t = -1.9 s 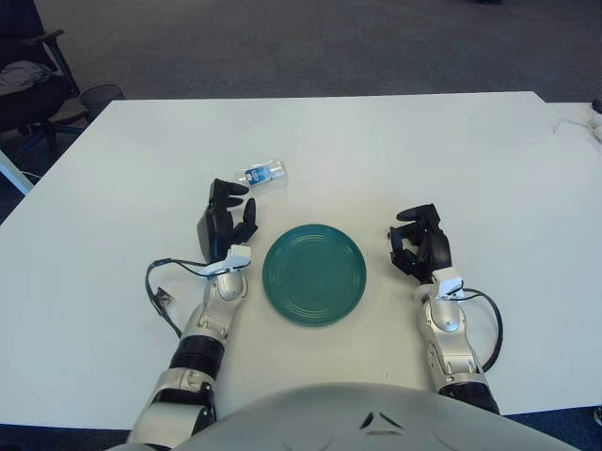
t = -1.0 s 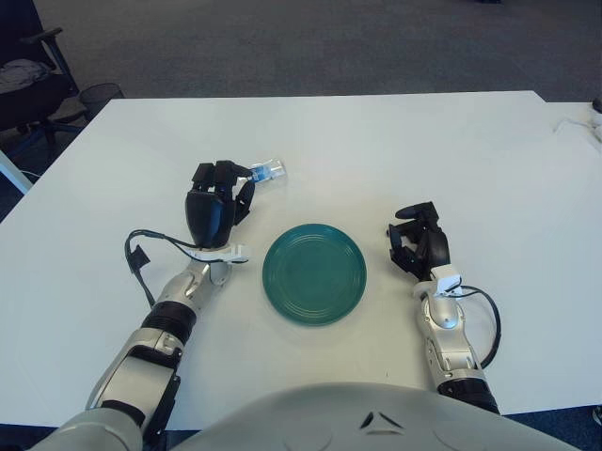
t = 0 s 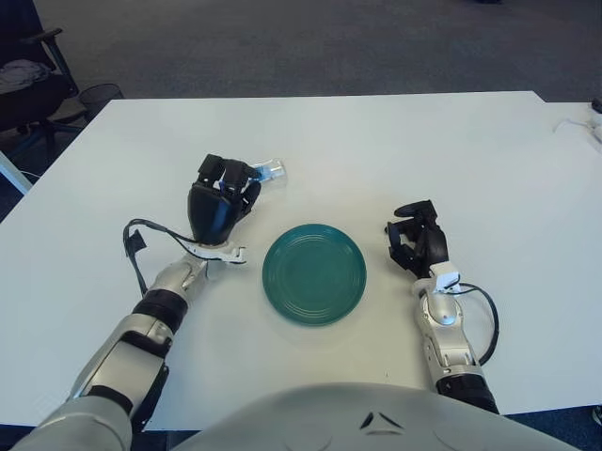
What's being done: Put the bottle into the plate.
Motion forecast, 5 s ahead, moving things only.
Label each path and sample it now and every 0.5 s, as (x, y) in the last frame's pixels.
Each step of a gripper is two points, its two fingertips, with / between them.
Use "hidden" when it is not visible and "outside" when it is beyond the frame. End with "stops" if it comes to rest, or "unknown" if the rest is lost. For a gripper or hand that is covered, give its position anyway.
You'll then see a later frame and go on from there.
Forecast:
left gripper: (259, 182)/(260, 174) (275, 200)/(271, 151) (282, 209)/(274, 138) (279, 210)/(271, 136) (277, 197)/(269, 128) (277, 175)/(268, 113) (279, 162)/(270, 106) (281, 163)/(275, 117) (282, 164)/(278, 126) (278, 161)/(277, 125) (276, 159)/(274, 124)

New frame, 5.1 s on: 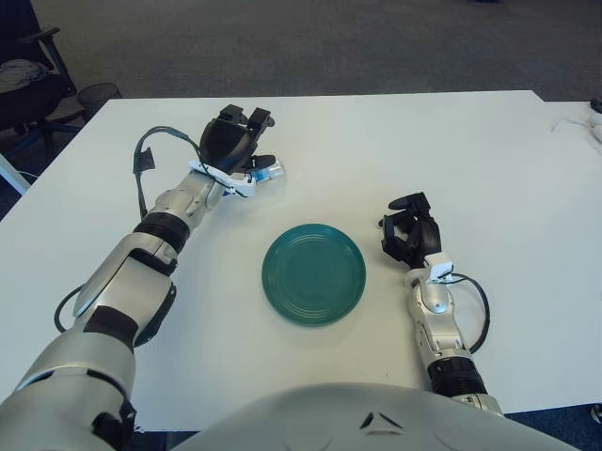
clear plastic bottle with blue cap: (257, 179) (257, 179) (257, 179) (262, 179) (262, 180) (263, 187) (264, 188) (267, 187) (272, 188) (280, 192) (284, 196)
left gripper: (276, 159)/(274, 124) (273, 166)/(270, 135) (271, 185)/(268, 158) (272, 187)/(271, 160) (272, 189)/(271, 162) (273, 196)/(271, 169) (275, 197)/(272, 170) (278, 196)/(276, 171) (282, 199)/(283, 174) (284, 206)/(293, 181) (285, 211)/(299, 187)
right gripper: (385, 215)/(388, 206) (386, 215)/(389, 206) (387, 215)/(389, 207) (386, 216)/(388, 208) (385, 216)/(388, 209) (385, 217)/(388, 209) (387, 217)/(389, 209) (388, 217)/(389, 210) (385, 220)/(387, 213) (384, 222)/(386, 215) (384, 226)/(386, 218)

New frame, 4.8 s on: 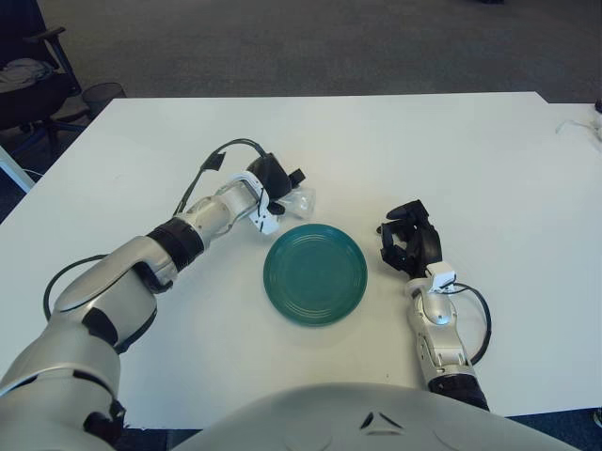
clear plastic bottle with blue cap: (284, 195) (285, 197) (280, 195) (272, 190) (263, 185) (263, 185) (263, 185) (262, 185) (262, 185) (263, 185) (272, 189)
left gripper: (285, 210)/(298, 186) (286, 211)/(300, 188) (281, 209)/(295, 185) (274, 201)/(285, 178) (267, 194)/(276, 170) (266, 196)/(276, 171) (264, 197)/(276, 172) (264, 197)/(275, 172) (265, 196)/(272, 171) (268, 196)/(272, 170) (278, 201)/(281, 175)
right gripper: (384, 224)/(386, 216) (384, 229)/(386, 222) (383, 232)/(385, 225) (383, 237)/(385, 228) (384, 242)/(386, 232) stops

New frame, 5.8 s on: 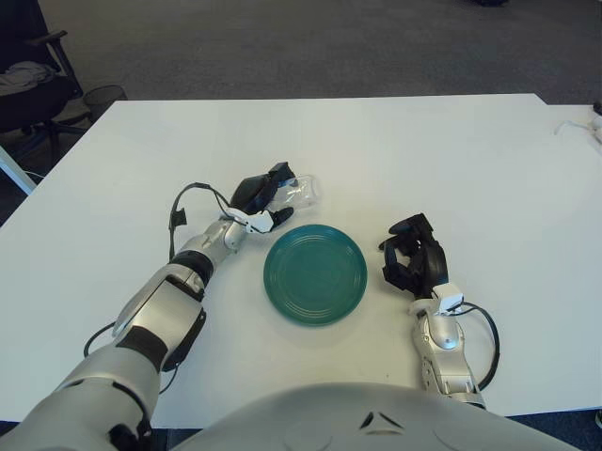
clear plastic bottle with blue cap: (287, 195) (285, 181) (283, 166) (281, 151) (315, 153) (332, 224) (330, 247) (322, 259) (320, 261) (321, 255) (322, 248)
left gripper: (293, 209)/(296, 182) (291, 195)/(293, 165) (288, 180)/(289, 147) (285, 166)/(285, 130) (310, 173)/(326, 133) (318, 240)/(351, 207) (313, 256)/(350, 228) (304, 268)/(340, 238) (303, 270)/(339, 242) (302, 267)/(339, 237) (301, 264)/(340, 232)
right gripper: (388, 242)/(388, 231) (388, 241)/(389, 230) (388, 239)/(390, 228) (388, 238)/(390, 226) (388, 236)/(388, 225) (386, 233)/(388, 223) (388, 232)/(389, 222) stops

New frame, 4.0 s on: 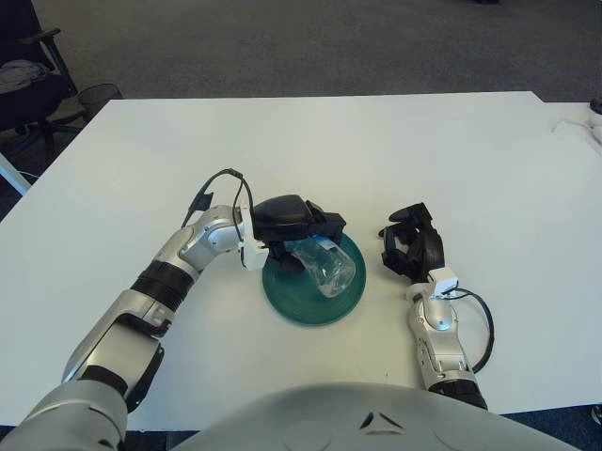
clear plastic bottle with blue cap: (320, 261) (321, 255) (322, 248) (325, 267) (318, 270) (321, 272) stops
left gripper: (303, 270)/(339, 242) (302, 267)/(339, 237) (301, 264)/(340, 232) (285, 269)/(351, 225) (281, 264)/(357, 210) (280, 262)/(356, 209) (294, 165)/(311, 109) (267, 127)/(271, 83) (240, 142)/(243, 107) (237, 172)/(236, 144) (248, 201)/(245, 171)

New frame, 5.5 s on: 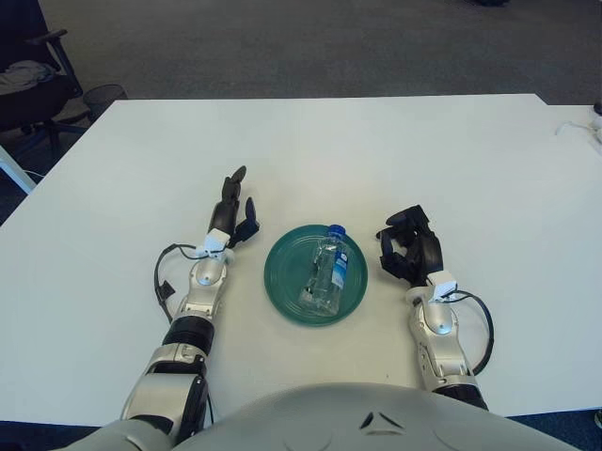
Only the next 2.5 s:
left gripper: (250, 197)/(245, 166) (256, 199)/(257, 173) (262, 201)/(268, 180) (270, 204)/(273, 195) (274, 211)/(276, 205) (272, 213)/(276, 209)

